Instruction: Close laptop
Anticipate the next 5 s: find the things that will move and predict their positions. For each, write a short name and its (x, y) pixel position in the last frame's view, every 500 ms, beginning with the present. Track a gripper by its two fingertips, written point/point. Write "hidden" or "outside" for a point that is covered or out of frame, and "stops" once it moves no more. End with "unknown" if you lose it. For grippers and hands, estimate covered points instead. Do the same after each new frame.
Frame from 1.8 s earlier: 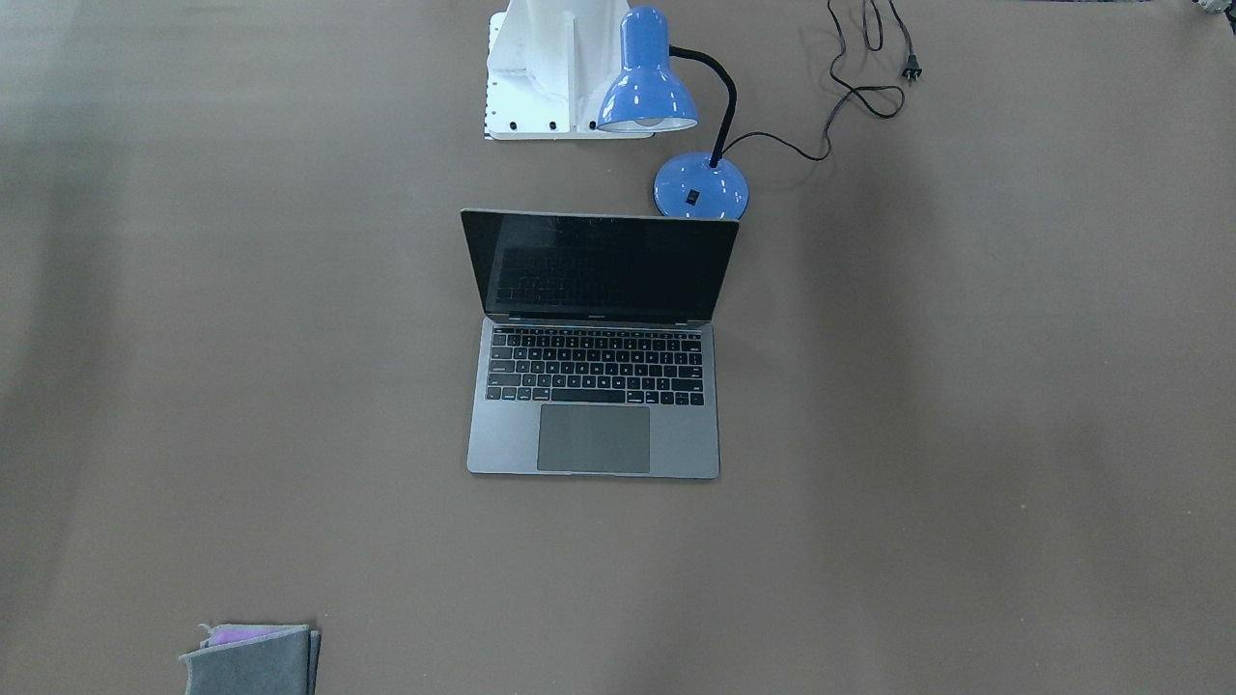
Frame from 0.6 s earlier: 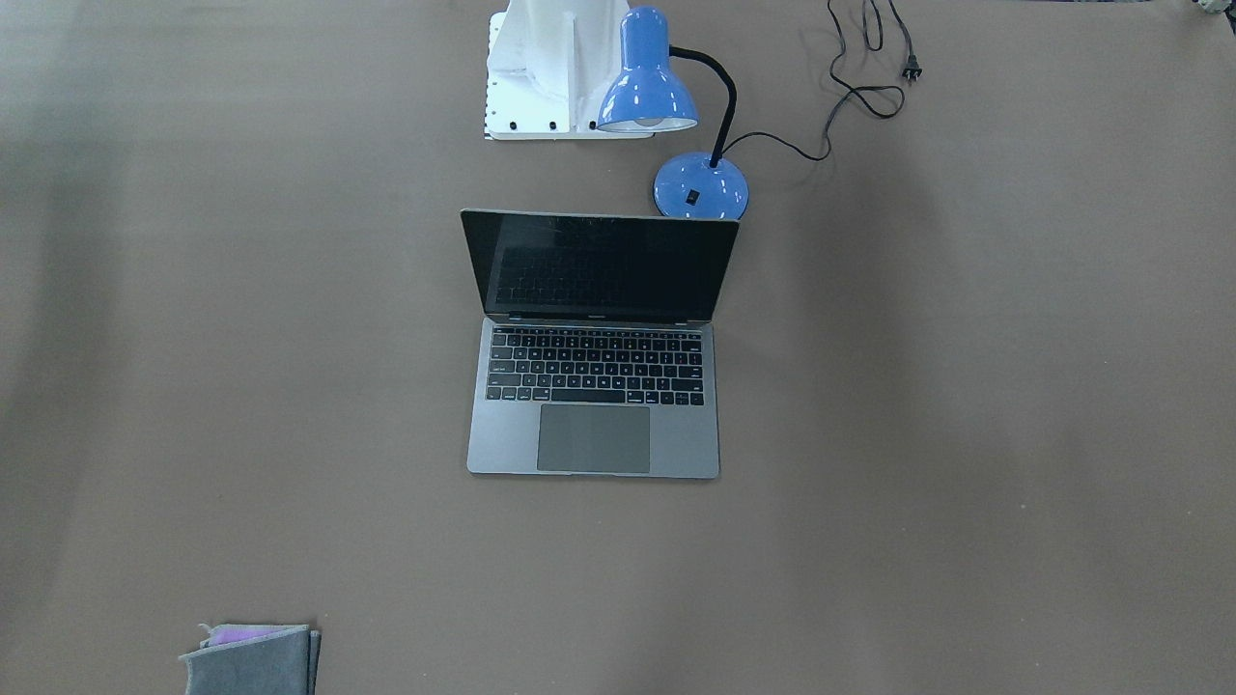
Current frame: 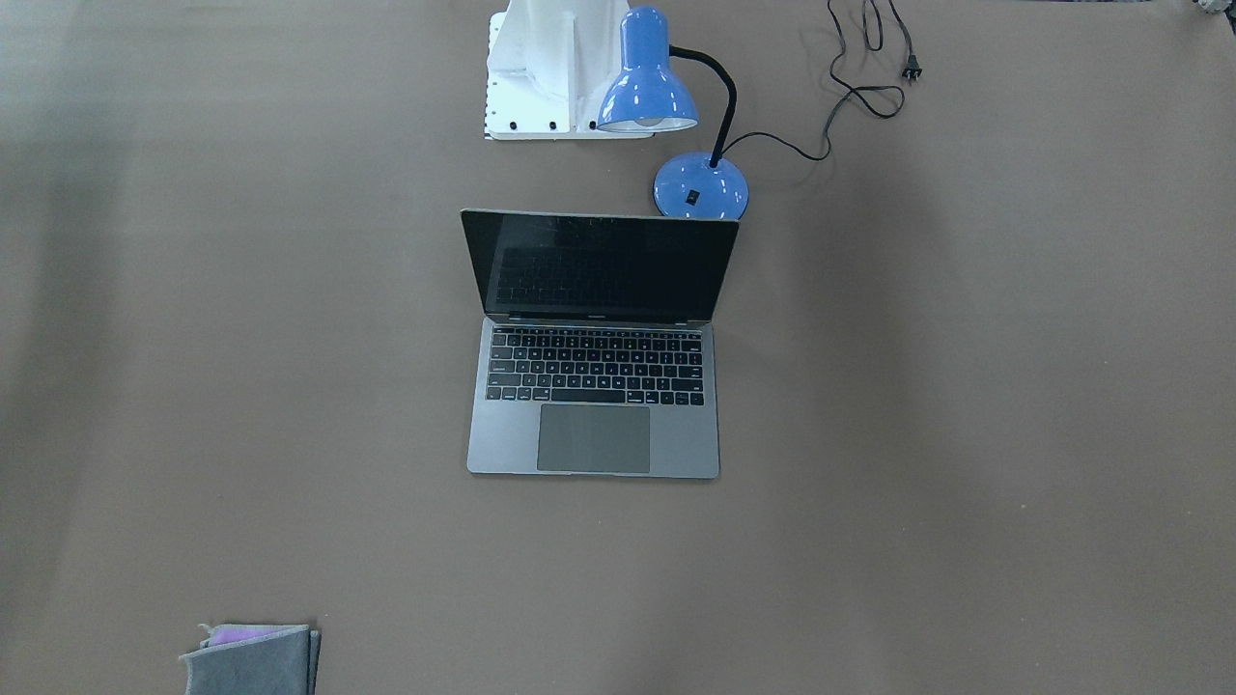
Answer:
robot's left gripper: outside outside outside (1188, 301)/(1113, 262) (990, 274)/(938, 232) (891, 241)/(851, 199) (801, 210)/(795, 203) (716, 201)/(716, 201) (703, 202)/(703, 202) (720, 216)/(720, 216) (716, 231)/(716, 231)
robot's right gripper: outside outside outside (153, 234)/(90, 264) (314, 177)/(264, 205) (438, 150)/(409, 167) (493, 154)/(493, 154) (504, 167)/(504, 167) (495, 192)/(495, 192) (496, 205)/(496, 205) (489, 229)/(489, 229)

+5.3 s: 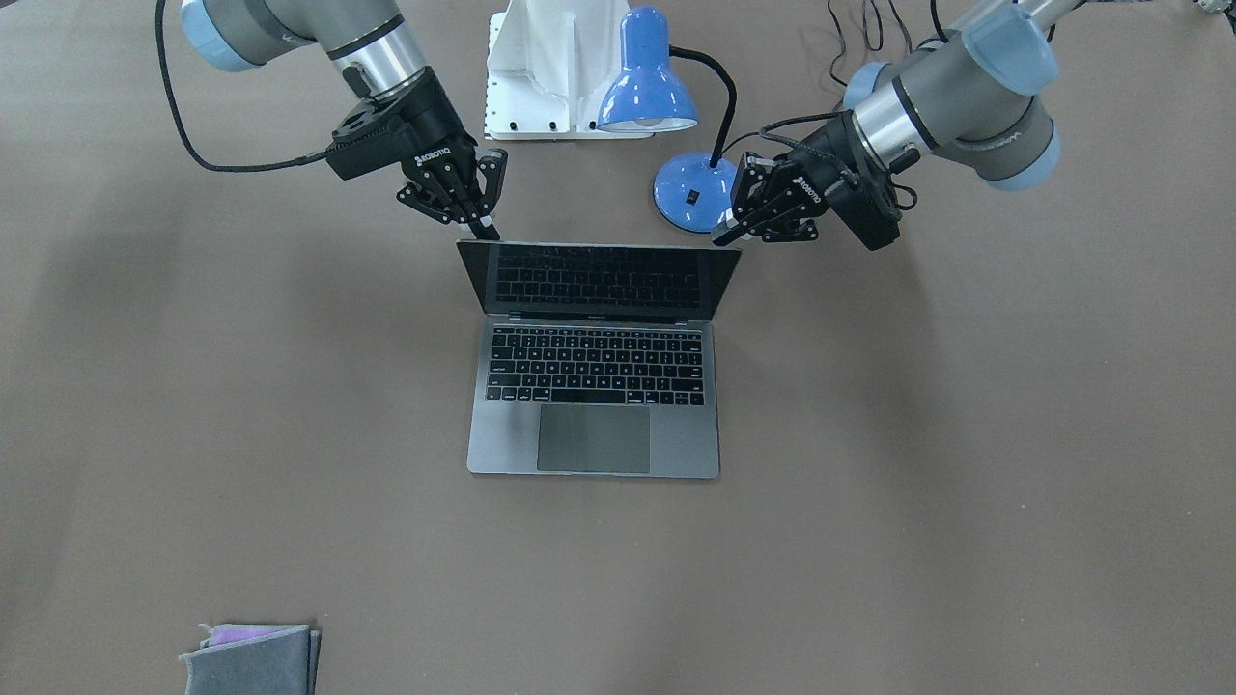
silver laptop: (597, 359) (596, 381) (595, 396) stops
robot's left gripper: (713, 244)/(713, 244) (714, 287)/(714, 287) (720, 343)/(720, 343) (715, 411)/(715, 411) (720, 433)/(720, 433) (713, 426)/(712, 426) (743, 404)/(733, 401) (918, 323)/(845, 303) (1233, 296)/(1137, 271) outside outside
robot's right gripper: (494, 248)/(494, 248) (488, 304)/(488, 304) (497, 369)/(497, 369) (496, 410)/(496, 410) (492, 424)/(492, 424) (497, 422)/(497, 422) (470, 403)/(453, 403) (329, 334)/(257, 336) (98, 265)/outside outside outside

